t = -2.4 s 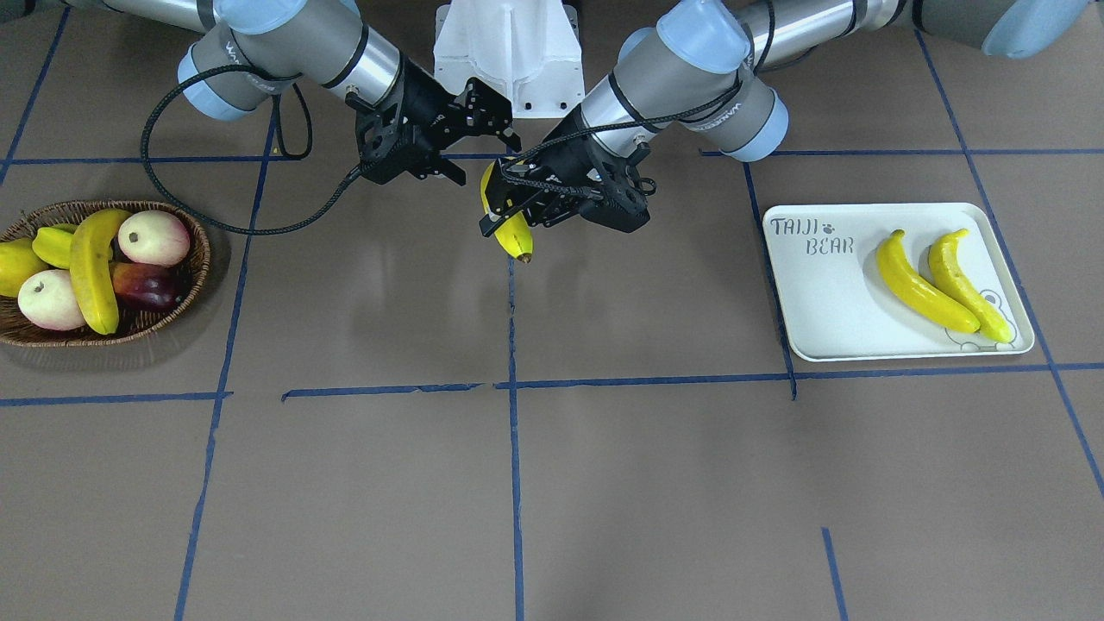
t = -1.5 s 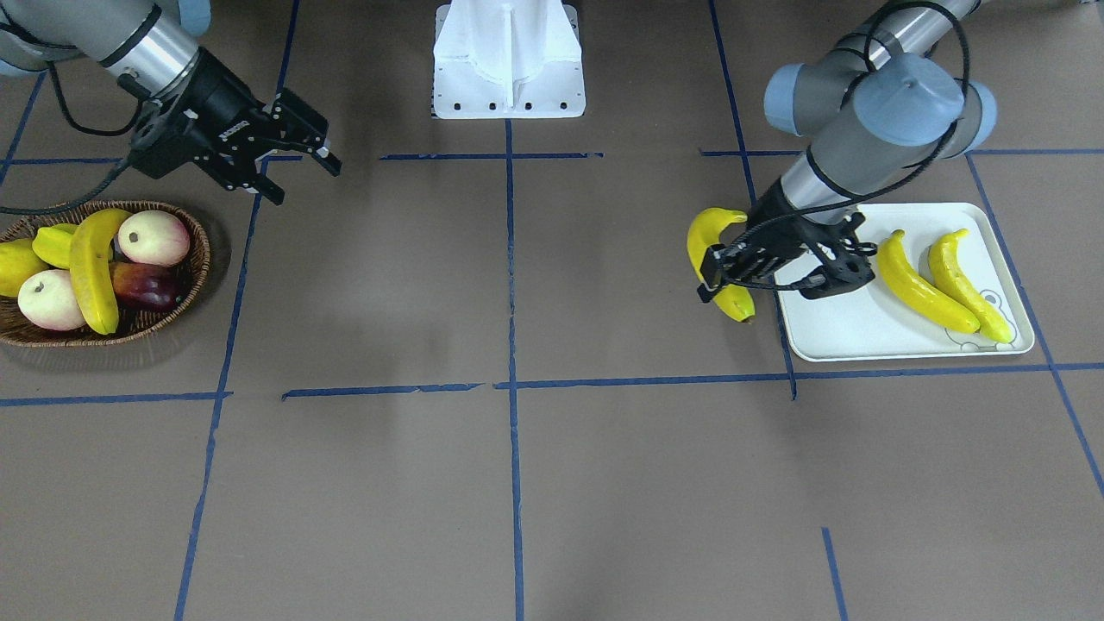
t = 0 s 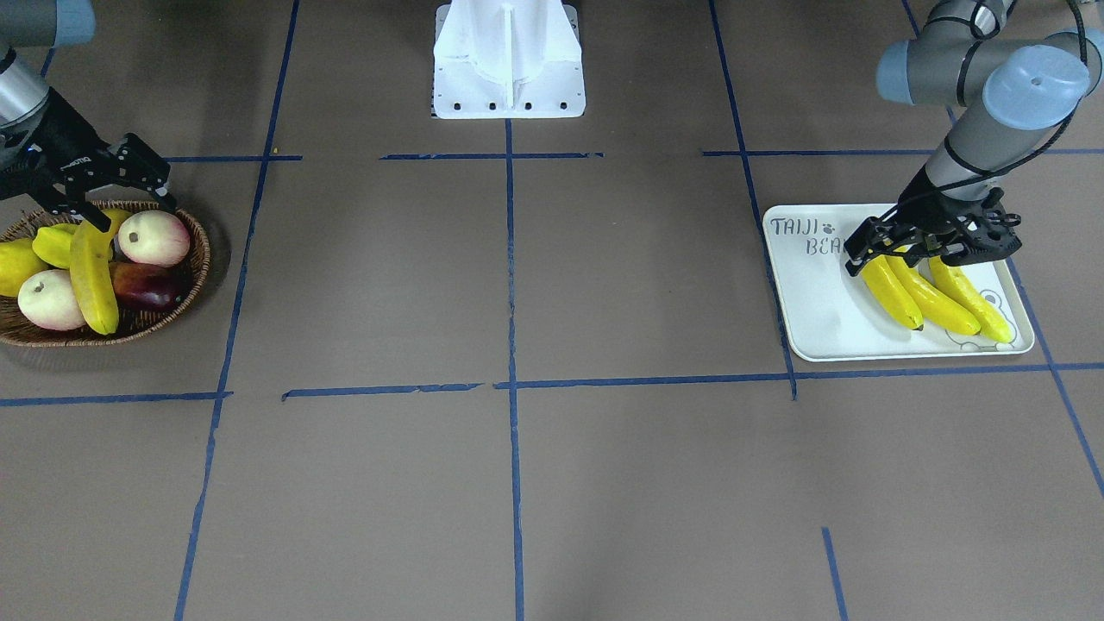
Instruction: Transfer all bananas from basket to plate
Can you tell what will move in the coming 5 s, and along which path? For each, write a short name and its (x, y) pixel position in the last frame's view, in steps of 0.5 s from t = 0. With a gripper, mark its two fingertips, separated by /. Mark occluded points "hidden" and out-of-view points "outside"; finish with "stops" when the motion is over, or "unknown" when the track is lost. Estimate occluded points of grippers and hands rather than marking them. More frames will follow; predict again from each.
long yellow banana: (93, 269) (93, 269) (93, 269) (93, 269) (93, 269) (93, 269) (92, 268) (77, 252) (82, 239) (235, 252) (368, 241)
robot's left gripper: (904, 264)/(851, 271) (902, 262)/(849, 268) (901, 262)/(848, 269) (901, 262)/(848, 268) (900, 262)/(847, 268) (899, 261)/(846, 267) (899, 261)/(846, 267) (899, 261)/(846, 267) (896, 259)/(844, 264) (839, 271)/(789, 277) (725, 257)/(679, 259)
robot's right gripper: (173, 211)/(112, 229) (119, 223)/(59, 234) (116, 254)/(59, 263) (133, 254)/(77, 263) (127, 240)/(72, 249) (123, 224)/(69, 233) (120, 231)/(84, 236) (117, 229)/(95, 233) (87, 191)/(66, 201) (211, 212)/(191, 224) (411, 196)/(391, 209)

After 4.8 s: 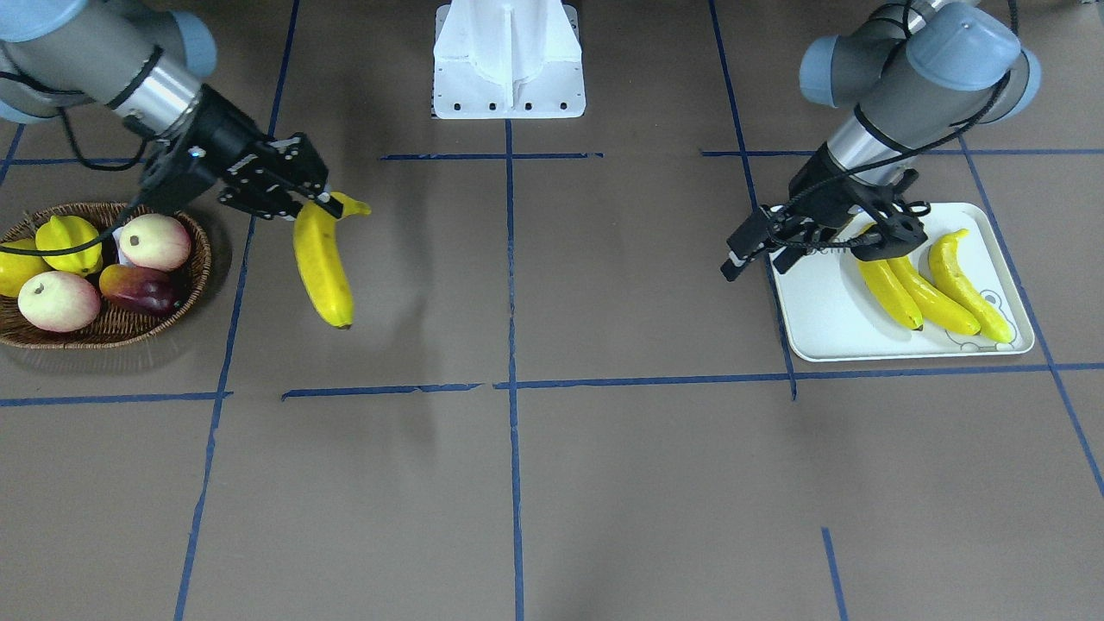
long yellow banana: (323, 259) (428, 217) (478, 195) (489, 187) (500, 179) (501, 180) (502, 181) (578, 207) (672, 238) (766, 270) (807, 279)
robot's left gripper: (777, 270)/(729, 275) (649, 227)/(604, 222) (555, 229)/(506, 223) (532, 230)/(482, 225) (525, 223)/(475, 216) (509, 213)/(469, 207) (493, 208)/(476, 206) (496, 210)/(479, 208) (561, 261)/(545, 262) (740, 307)/(726, 310) (855, 300)/(840, 303)
robot's right gripper: (338, 215)/(317, 227) (465, 169)/(446, 184) (499, 148)/(480, 164) (509, 138)/(490, 155) (509, 137)/(490, 154) (509, 139)/(490, 156) (509, 138)/(486, 159) (511, 118)/(464, 160) (484, 76)/(435, 119) (414, 115)/(357, 147) (307, 201)/(236, 220)

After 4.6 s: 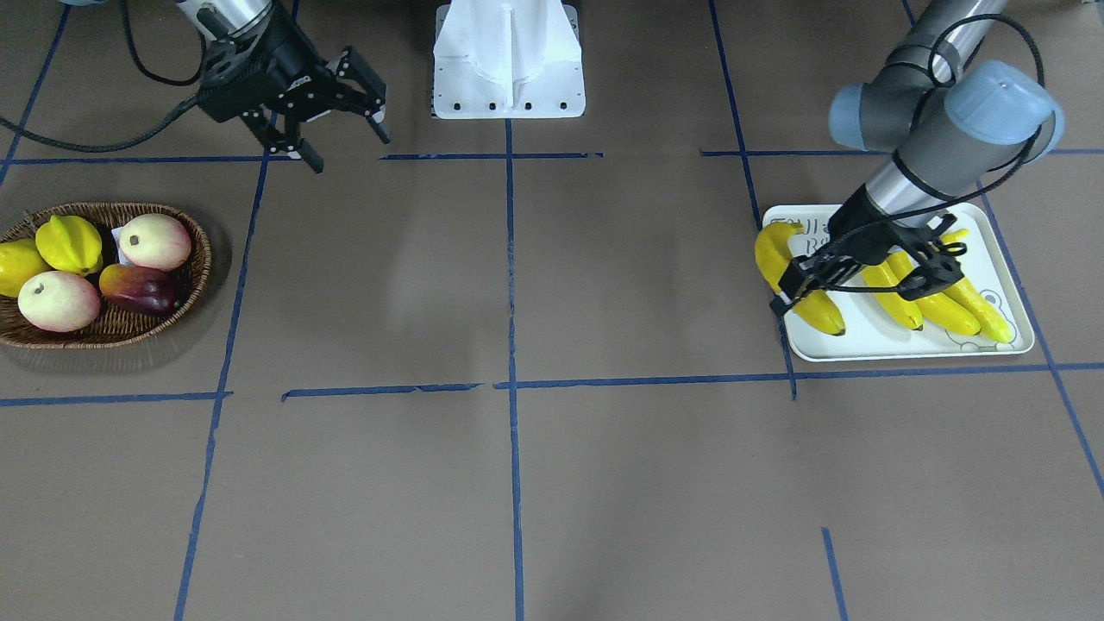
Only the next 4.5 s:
long yellow banana: (794, 279) (812, 279) (825, 280) stops
robot's left gripper: (789, 308)/(775, 311) (870, 297)/(849, 301) (914, 280)/(868, 287) (1011, 266)/(959, 266) outside outside outside stops
robot's right gripper: (385, 143)/(324, 170) (276, 216)/(202, 234) (120, 252)/(37, 271) outside outside outside outside outside outside outside

